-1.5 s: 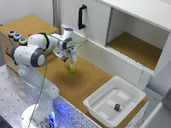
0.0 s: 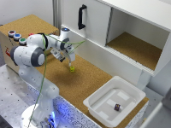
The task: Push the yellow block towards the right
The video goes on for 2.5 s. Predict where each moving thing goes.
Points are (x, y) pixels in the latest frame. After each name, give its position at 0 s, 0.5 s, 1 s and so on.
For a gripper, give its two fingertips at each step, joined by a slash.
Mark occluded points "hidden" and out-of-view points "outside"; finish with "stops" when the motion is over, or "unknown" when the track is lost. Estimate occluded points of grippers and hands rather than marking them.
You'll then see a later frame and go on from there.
gripper: (71, 62)/(66, 57) (68, 61)/(64, 57) (68, 61)/(67, 60) (71, 63)/(71, 63) (74, 66)/(74, 66) (74, 67)/(74, 67)

